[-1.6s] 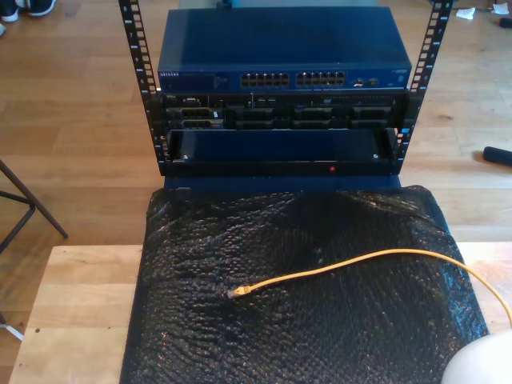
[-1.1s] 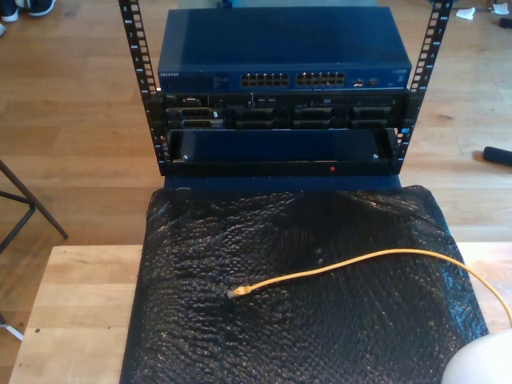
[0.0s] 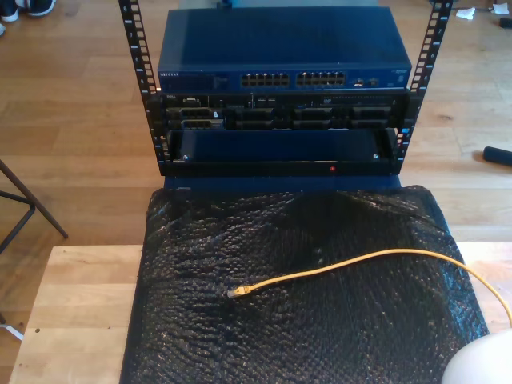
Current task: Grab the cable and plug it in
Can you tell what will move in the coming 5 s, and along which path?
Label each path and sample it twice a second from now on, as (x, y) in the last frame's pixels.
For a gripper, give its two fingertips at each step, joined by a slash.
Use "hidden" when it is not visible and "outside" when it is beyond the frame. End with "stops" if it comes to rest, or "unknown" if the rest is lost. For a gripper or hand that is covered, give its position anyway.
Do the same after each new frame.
robot's left gripper: outside outside outside outside outside outside (20, 349)/outside (20, 328)/outside (34, 338)/outside stops
robot's right gripper: outside outside outside outside outside outside outside outside (502, 182)/(498, 133) (401, 196)/(394, 150) (347, 243)/(338, 194)

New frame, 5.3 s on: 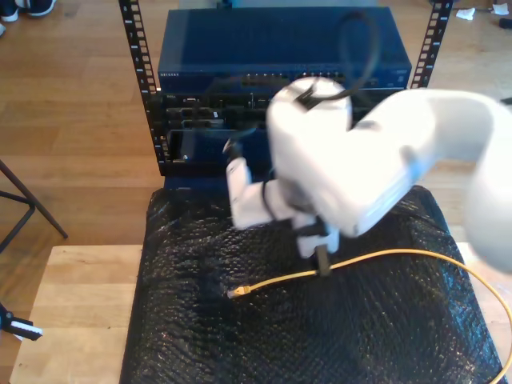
yellow ethernet cable: (398, 251) (398, 251) (398, 251) (398, 251) (398, 251) (398, 251) (399, 250) (415, 243) (419, 258) (428, 281) (423, 286)
robot's left gripper: (34, 338)/outside (35, 338)/outside (34, 338)/outside (35, 338)/outside (37, 340)/outside (36, 340)/outside (37, 340)/outside (43, 340)/outside (86, 306)/(78, 359) (178, 262)/(172, 311) (226, 222)/(222, 270)
robot's right gripper: (325, 266)/(314, 216) (283, 291)/(273, 243) (266, 298)/(256, 260) (258, 297)/(250, 271) (254, 294)/(247, 275) (256, 293)/(251, 276) (254, 286)/(252, 279) (281, 243)/(280, 236) (332, 245)/(332, 238) (356, 257)/(356, 250) (347, 253)/(347, 245)

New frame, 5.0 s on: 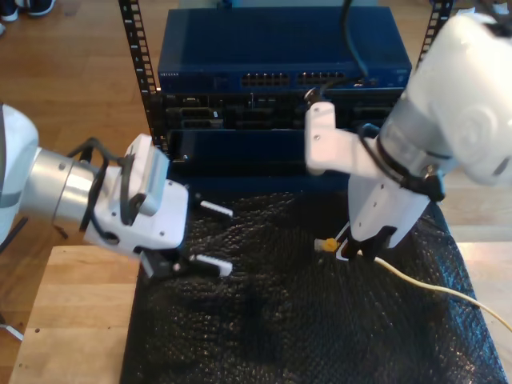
yellow ethernet cable: (423, 286) (418, 286) (414, 288) (409, 291) (404, 293) (403, 294) (403, 294) (403, 295) (399, 297) (402, 291) (399, 277)
robot's left gripper: (226, 222)/(222, 270) (254, 200)/(252, 248) (282, 217)/(275, 260) (284, 223)/(278, 259) (285, 229)/(281, 256) (286, 231)/(282, 254) (288, 239)/(286, 250) (288, 242)/(287, 248) (280, 240)/(279, 244) (262, 221)/(261, 224) (243, 196)/(241, 198)
robot's right gripper: (347, 253)/(347, 245) (341, 245)/(340, 238) (337, 242)/(337, 235) (325, 247)/(325, 240) (318, 253)/(317, 246) (316, 254)/(316, 247) (317, 254)/(316, 247) (317, 255)/(316, 243) (344, 242)/(333, 188) (365, 224)/(351, 162) (354, 209)/(343, 132)

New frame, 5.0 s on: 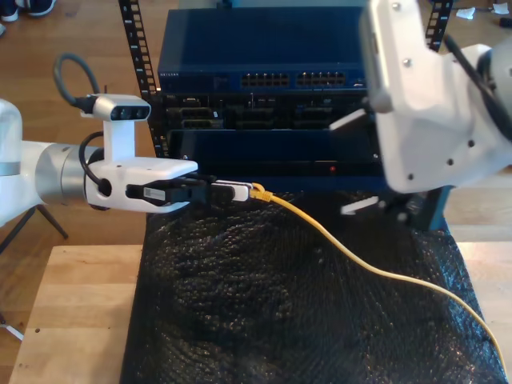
yellow ethernet cable: (399, 277) (394, 272) (388, 270) (383, 268) (381, 268) (380, 268) (378, 268) (378, 260) (377, 258) (385, 249) (387, 247)
robot's left gripper: (243, 196)/(241, 198) (229, 187)/(225, 188) (222, 178)/(216, 178) (216, 174)/(209, 174) (213, 169)/(206, 170) (211, 170)/(205, 171) (212, 171)/(206, 172) (210, 170)/(203, 171) (209, 173)/(202, 172) (209, 173)/(202, 172) (217, 176)/(187, 175)
robot's right gripper: (354, 209)/(343, 132) (298, 210)/(281, 127) (261, 207)/(242, 122) (255, 195)/(243, 123) (248, 178)/(241, 134) (242, 180)/(236, 141) (235, 176)/(232, 150) (235, 177)/(232, 152) (235, 177)/(232, 155) (234, 173)/(232, 160) (235, 170)/(234, 160)

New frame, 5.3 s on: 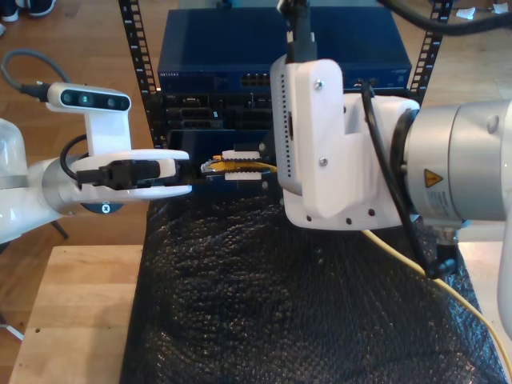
yellow ethernet cable: (387, 247) (394, 262) (448, 226) (467, 219) (477, 208) (472, 212) (466, 220) (463, 222) (461, 224) (455, 224) (450, 223)
robot's left gripper: (228, 174)/(167, 173) (220, 153)/(177, 156) (198, 165)/(184, 174) (166, 202)/(165, 221) (123, 251)/(118, 281) (48, 305)/(30, 349) outside outside outside outside outside
robot's right gripper: (234, 170)/(234, 160) (246, 198)/(245, 188) (387, 204)/(387, 197) (416, 207)/(416, 201) (445, 186)/(446, 180) (433, 192)/(433, 186) (425, 198)/(425, 192) (419, 199)/(419, 193) (418, 204)/(418, 198) (406, 178)/(406, 172) (388, 165)/(389, 159)

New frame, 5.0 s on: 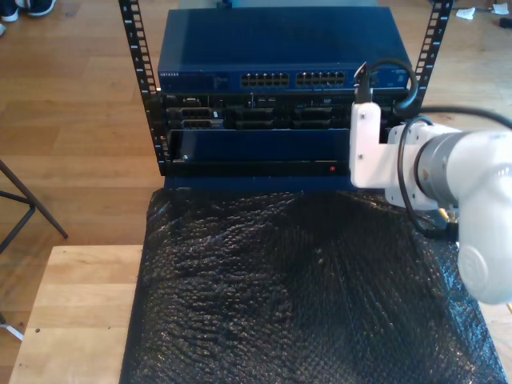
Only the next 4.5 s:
yellow ethernet cable: (450, 223) (450, 222) (451, 221) (446, 217) (433, 209) (426, 204) stops
robot's right gripper: (388, 165)/(389, 159) (396, 148)/(396, 141) (391, 114)/(391, 108) (374, 102)/(374, 96) (345, 94)/(344, 88) (315, 100)/(314, 94) (299, 119)/(298, 113) (314, 85)/(314, 79) (310, 86)/(310, 81) (306, 98)/(306, 92)

